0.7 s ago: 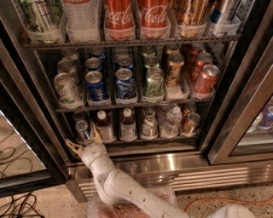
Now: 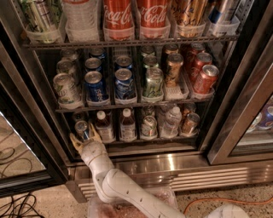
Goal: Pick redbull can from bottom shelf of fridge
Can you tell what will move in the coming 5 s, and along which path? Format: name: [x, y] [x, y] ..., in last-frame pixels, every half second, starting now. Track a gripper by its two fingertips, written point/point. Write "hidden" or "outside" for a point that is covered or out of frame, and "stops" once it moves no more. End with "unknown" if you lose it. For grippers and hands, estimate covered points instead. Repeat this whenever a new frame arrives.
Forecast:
blue and silver Red Bull can: [83, 131] [82, 131] [82, 132] [81, 131] [80, 128] [78, 125] [81, 124] [90, 130] [97, 138] [98, 138] [97, 146]
blue and silver Red Bull can: [81, 120] [81, 120] [81, 120] [81, 121] [81, 121] [81, 121] [82, 126] [82, 130] stops
robot gripper: [71, 134]/[90, 123] [71, 134]/[89, 124] [72, 134]/[88, 124] [72, 133]/[87, 123] [70, 131]/[86, 120] [69, 128]/[85, 116] [71, 127]/[87, 115] [78, 133]/[94, 121] [87, 143]/[99, 128] [89, 144]/[99, 129] [88, 153]/[98, 136]

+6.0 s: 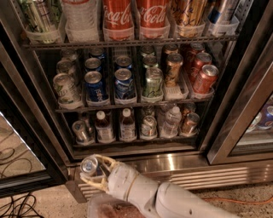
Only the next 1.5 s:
blue and silver Red Bull can: [92, 167] [92, 184] [91, 190] [100, 192]
robot gripper: [81, 176]/[95, 155] [78, 193]/[93, 171] [78, 198]/[93, 176] [86, 200]/[103, 177]

